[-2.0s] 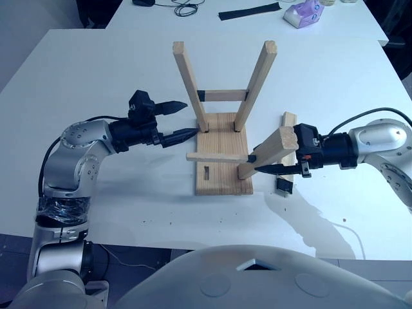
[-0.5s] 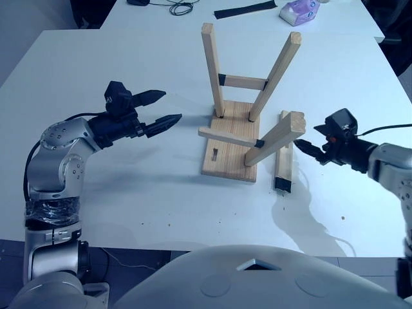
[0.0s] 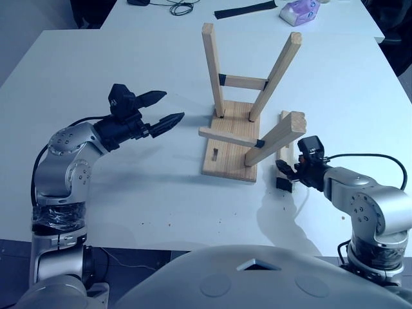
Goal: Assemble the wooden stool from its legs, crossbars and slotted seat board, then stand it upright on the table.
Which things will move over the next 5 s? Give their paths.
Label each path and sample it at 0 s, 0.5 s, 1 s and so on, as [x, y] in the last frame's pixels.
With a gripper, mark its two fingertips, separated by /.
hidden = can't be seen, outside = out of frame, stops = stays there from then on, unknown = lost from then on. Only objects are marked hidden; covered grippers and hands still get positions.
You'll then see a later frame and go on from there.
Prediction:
wooden leg with black tip: [285, 151] [291, 149] [307, 125] [341, 36] [281, 30] [273, 40] [256, 42] [246, 48] [245, 55] stops
left gripper: [167, 93]/[185, 113] [156, 84]/[176, 103] [129, 30]/[155, 39] [168, 0]/[193, 0] [270, 0]/[285, 9] [277, 12]/[286, 45] [274, 26]/[283, 67] [273, 37]/[281, 76] [270, 46]/[277, 79] [271, 53]/[277, 77] [270, 56]/[275, 80]
right gripper: [294, 156]/[276, 161] [300, 154]/[284, 158] [318, 130]/[301, 134] [354, 44]/[329, 53] [285, 32]/[269, 55] [272, 50]/[261, 76] [268, 62]/[261, 92] [267, 70]/[262, 101] [268, 77]/[265, 106] stops

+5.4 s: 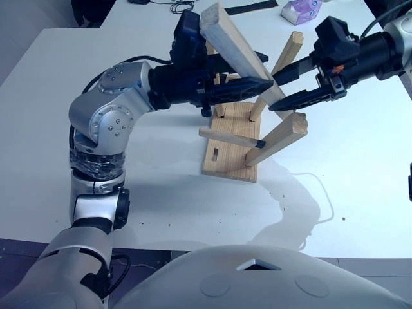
wooden stool assembly: [248, 113] [248, 113] [248, 113] [248, 113] [248, 113] [251, 113] [255, 113] stops
wooden leg with black tip: [245, 59] [241, 62] [230, 25] [183, 38] [163, 77] [167, 109] [175, 129] [179, 132] [181, 133] [183, 137] [185, 144]
left gripper: [269, 58]/[274, 82] [260, 60]/[266, 80] [232, 12]/[239, 16] [196, 28]/[202, 50] [179, 72]/[184, 95] [179, 100]/[184, 121] [186, 119]/[191, 139] [191, 123]/[194, 144] [193, 125]/[196, 145] [194, 128]/[197, 148] [198, 136]/[200, 157]
right gripper: [269, 79]/[268, 108] [267, 79]/[272, 107] [296, 92]/[298, 117] [313, 116]/[307, 139] [317, 132]/[310, 155] [317, 138]/[311, 160] [314, 141]/[310, 162] [312, 143]/[308, 165] [311, 145]/[307, 167] [309, 145]/[306, 167] [307, 148]/[303, 170]

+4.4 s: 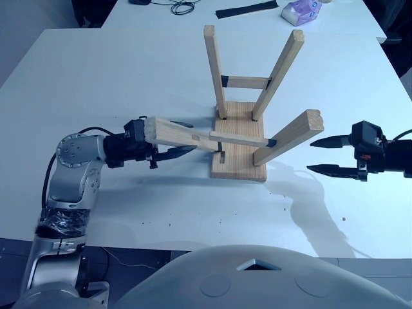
wooden stool assembly: [256, 113] [256, 113] [256, 111] [256, 109] [256, 107] [256, 106] [256, 105] [256, 104] stops
wooden leg with black tip: [183, 135] [185, 143] [191, 136] [198, 125] [204, 117] [206, 118] [208, 119] [209, 119] [209, 119] [209, 118] [211, 115]
left gripper: [194, 126]/[197, 146] [197, 134]/[199, 155] [201, 130]/[203, 151] [204, 123]/[208, 142] [205, 115]/[209, 133] [193, 101]/[198, 116] [180, 88]/[186, 100] [171, 49]/[177, 56] [191, 19]/[198, 23] [222, 48]/[229, 55] [206, 54]/[214, 62]
right gripper: [310, 144]/[306, 167] [307, 147]/[304, 169] [302, 148]/[298, 170] [296, 149]/[292, 171] [292, 149]/[288, 172] [295, 153]/[290, 175] [298, 157]/[292, 179] [300, 156]/[294, 178] [298, 153]/[292, 175] [287, 149]/[281, 170] [270, 136]/[261, 154]

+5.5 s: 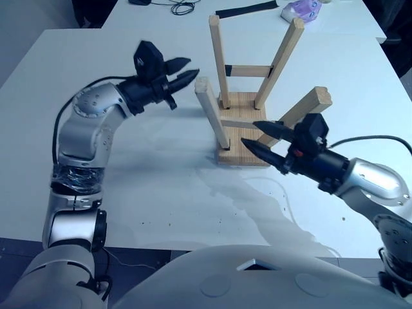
wooden stool assembly: [258, 100] [258, 100] [257, 100] [257, 100] [256, 100] [256, 100] [246, 99] [244, 99] [240, 100] [237, 103] [247, 116]
wooden leg with black tip: [212, 113] [213, 114] [211, 117] [211, 117] [210, 117] [210, 117] [202, 116] [201, 116] [197, 116] [200, 120] [249, 149]
left gripper: [191, 60]/[200, 70] [209, 68]/[216, 80] [212, 68]/[220, 81] [173, 72]/[185, 81] [154, 88]/[172, 96] [182, 70]/[196, 88] [183, 68]/[202, 81] [158, 80]/[178, 93] [149, 83]/[169, 96] [157, 86]/[175, 100] [232, 112]/[241, 137]
right gripper: [252, 123]/[241, 138] [238, 118]/[231, 124] [232, 119]/[229, 122] [263, 117]/[258, 120] [355, 96]/[345, 98] [364, 65]/[353, 66] [332, 71]/[322, 72] [383, 84]/[372, 84] [386, 82]/[375, 82] [366, 85]/[355, 86] [307, 149]/[302, 154]

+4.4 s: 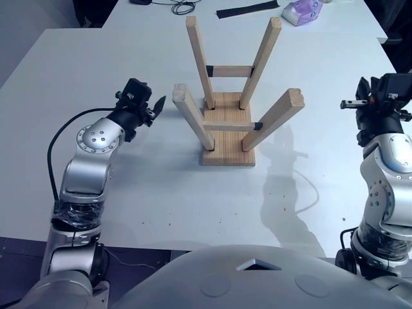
wooden stool assembly: [236, 101] [245, 114] [249, 121] [249, 122] [249, 122] [243, 126] [241, 128] [233, 130] [234, 138] stops
wooden leg with black tip: [193, 117] [242, 145] [267, 159] [268, 160] [268, 160] [283, 161] [292, 158] [285, 156] [287, 168] stops
left gripper: [147, 83]/[166, 95] [222, 109]/[232, 132] [235, 123]/[242, 149] [168, 96]/[179, 109] [180, 108]/[189, 122] [183, 135]/[187, 151] [183, 148]/[187, 165] [176, 154]/[179, 173] [166, 152]/[169, 168] [164, 161]/[169, 175] [169, 168]/[173, 179]
right gripper: [373, 77]/[362, 77] [315, 141]/[309, 145] [293, 154]/[292, 162] [295, 160]/[292, 165] [297, 165]/[294, 169] [288, 154]/[285, 159] [283, 147]/[279, 152] [279, 143]/[275, 147] [293, 160]/[289, 165] [284, 181]/[280, 184] [279, 183]/[277, 187]

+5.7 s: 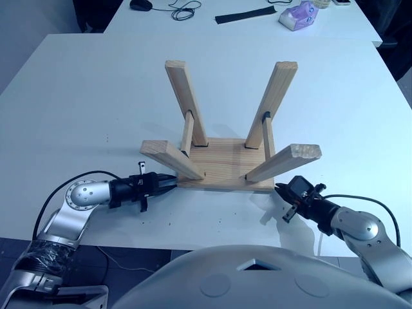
wooden stool assembly: [230, 136] [234, 129] [232, 130] [232, 134] [229, 138] [229, 138] [229, 138] [231, 138] [232, 143] [236, 149] [243, 152]
wooden leg with black tip: [283, 163] [290, 127] [286, 108] [272, 109] [274, 120] [274, 120] [274, 120] [275, 120] [281, 120] [288, 116] [293, 117]
left gripper: [177, 177]/[178, 185] [178, 184]/[178, 194] [171, 183]/[171, 194] [164, 165]/[165, 175] [161, 170]/[162, 183] [166, 176]/[164, 191] [179, 173]/[179, 188] [184, 173]/[186, 187] [180, 176]/[181, 191] [173, 181]/[172, 196] [164, 177]/[162, 194]
right gripper: [276, 183]/[274, 187] [286, 176]/[285, 180] [296, 176]/[295, 182] [303, 162]/[302, 168] [302, 180]/[296, 190] [291, 190]/[286, 203] [279, 182]/[272, 203] [272, 182]/[265, 199] [277, 190]/[270, 204] [288, 197]/[281, 214] [306, 197]/[298, 216]

